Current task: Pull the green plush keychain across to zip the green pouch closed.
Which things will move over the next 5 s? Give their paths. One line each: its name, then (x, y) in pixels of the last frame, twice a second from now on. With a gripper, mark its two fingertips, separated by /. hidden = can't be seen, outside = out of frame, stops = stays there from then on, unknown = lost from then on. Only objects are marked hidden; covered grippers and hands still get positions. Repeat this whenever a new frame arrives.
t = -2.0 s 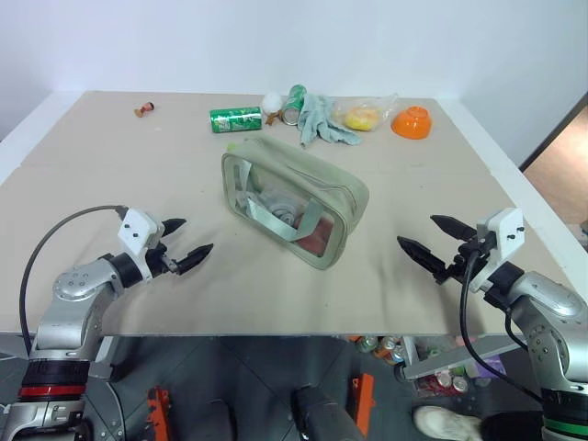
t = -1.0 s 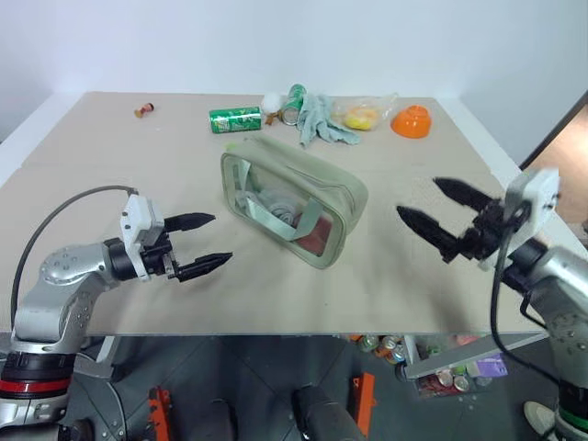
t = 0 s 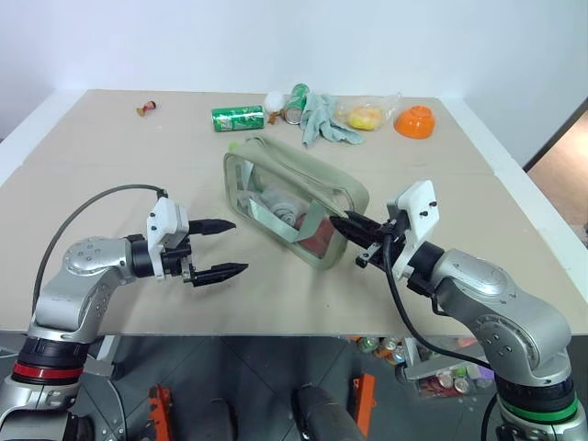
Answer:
green pouch with clear window: (296, 201) (295, 198) (294, 188) (297, 190) (301, 191) (301, 191) (304, 192) (307, 191) stops
green plush keychain: (238, 153) (232, 162) (215, 177) (216, 177) (220, 176) (220, 176) (224, 173) (230, 169) stops
left gripper: (237, 225)/(249, 266) (227, 224)/(243, 261) (213, 220)/(230, 255) (201, 209)/(224, 240) (192, 186)/(220, 211) (187, 178)/(217, 201) (183, 171)/(214, 184) (205, 160)/(233, 178) (222, 159)/(229, 166) (218, 159)/(220, 162) (214, 182)/(222, 187)
right gripper: (344, 212)/(329, 218) (352, 197)/(341, 203) (361, 165)/(350, 176) (367, 168)/(351, 190) (378, 164)/(360, 190) (371, 174)/(361, 185) (372, 176)/(364, 183) (375, 177)/(367, 184) (376, 177)/(368, 184) (377, 180)/(369, 186) (378, 183)/(369, 189)

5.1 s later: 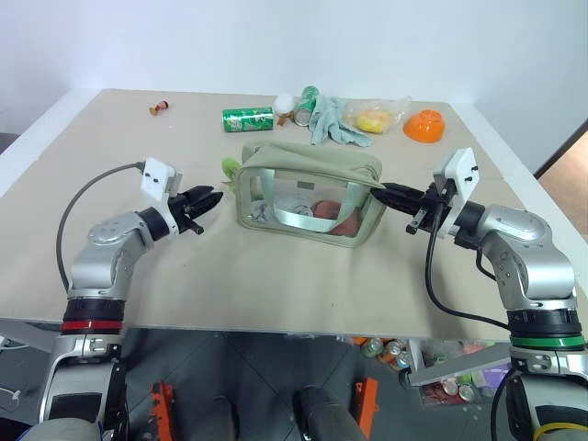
green pouch with clear window: (310, 193) (310, 193) (308, 197) (311, 225) (306, 222) (309, 222) (312, 222) stops
green plush keychain: (231, 172) (231, 172) (234, 170) (223, 197) (221, 198) (225, 196) (228, 195) (228, 195) (230, 195) (229, 190) (225, 169)
left gripper: (214, 187)/(223, 193) (221, 202)/(246, 223) (234, 228)/(251, 264) (238, 232)/(254, 267) (235, 226)/(253, 263) (226, 216)/(245, 250) (217, 206)/(238, 237) (208, 202)/(231, 230) (191, 179)/(217, 199) (214, 171)/(232, 193) (217, 156)/(224, 167)
right gripper: (378, 184)/(369, 190) (378, 184)/(370, 190) (375, 189)/(366, 197) (383, 213)/(374, 224) (378, 203)/(368, 213) (382, 205)/(371, 228) (386, 209)/(373, 239) (383, 214)/(374, 223) stops

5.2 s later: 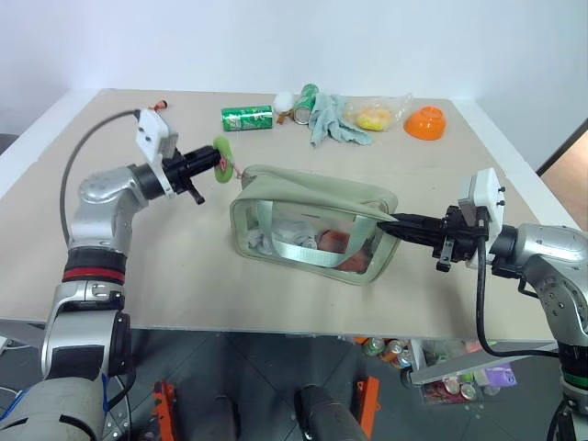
green pouch with clear window: (314, 223) (313, 224) (316, 225) (316, 224) (315, 222) (314, 221) (315, 221) (316, 220) (317, 220) (322, 222) (326, 223)
green plush keychain: (223, 160) (288, 135) (309, 150) (310, 167) (304, 175) (303, 175) (304, 174) (305, 173) (307, 172) (312, 173) (321, 171)
left gripper: (219, 150)/(221, 157) (282, 126)/(284, 133) (305, 138)/(307, 145) (307, 133)/(310, 163) (290, 125)/(300, 169) (242, 136)/(261, 171) (230, 169)/(248, 193) (245, 186)/(254, 198) (250, 189)/(254, 194) (254, 191)/(259, 195) (258, 191)/(263, 196)
right gripper: (386, 215)/(377, 224) (384, 212)/(375, 222) (384, 215)/(375, 225) (382, 217)/(373, 227) (380, 216)/(371, 225) (379, 215)/(370, 224) (380, 214)/(371, 224) (381, 214)/(372, 224) (406, 195)/(390, 219) (357, 154)/(338, 199) (320, 139)/(304, 186)

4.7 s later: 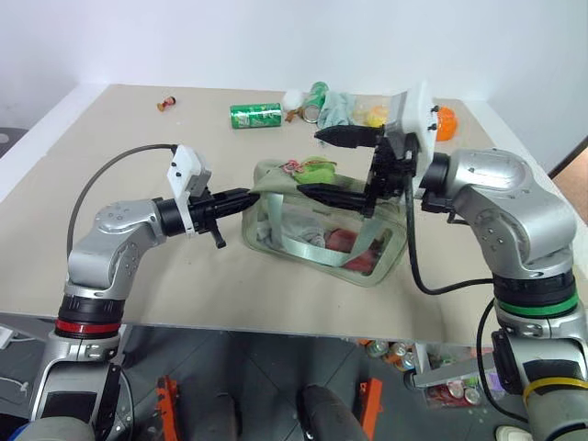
green pouch with clear window: (324, 222) (328, 223) (333, 224) (337, 225) (340, 225) (352, 220) (347, 213) (339, 204) stops
green plush keychain: (314, 173) (327, 170) (343, 166) (358, 163) (366, 158) (369, 96) (367, 111) (409, 123) (425, 161) (447, 190) (436, 205)
left gripper: (256, 191)/(261, 196) (260, 191)/(264, 195) (265, 191)/(269, 195) (269, 190)/(273, 195) (272, 189)/(276, 193) (281, 185)/(285, 190) (274, 184)/(279, 189) (267, 183)/(271, 188) stops
right gripper: (313, 135)/(296, 187) (329, 142)/(315, 183) (352, 150)/(342, 175) (376, 157)/(369, 166) (385, 153)/(378, 163) (395, 80)/(386, 95) (387, 100)/(378, 111) (431, 113)/(423, 122) (443, 157)/(436, 164) (460, 191)/(456, 198) (447, 207)/(442, 213)

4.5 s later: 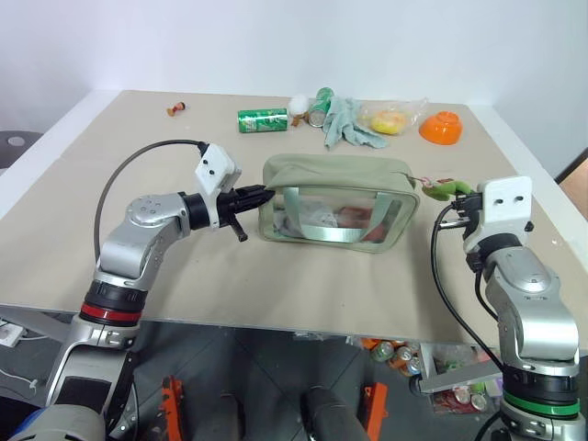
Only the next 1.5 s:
green plush keychain: (447, 190) (436, 205) (426, 220) (415, 227)
left gripper: (271, 187)/(276, 193) (269, 186)/(274, 192) (267, 185)/(272, 190) (257, 184)/(269, 191)
right gripper: (460, 191)/(456, 198) (447, 207)/(442, 213) (434, 223)/(429, 228) (430, 227)/(412, 233)

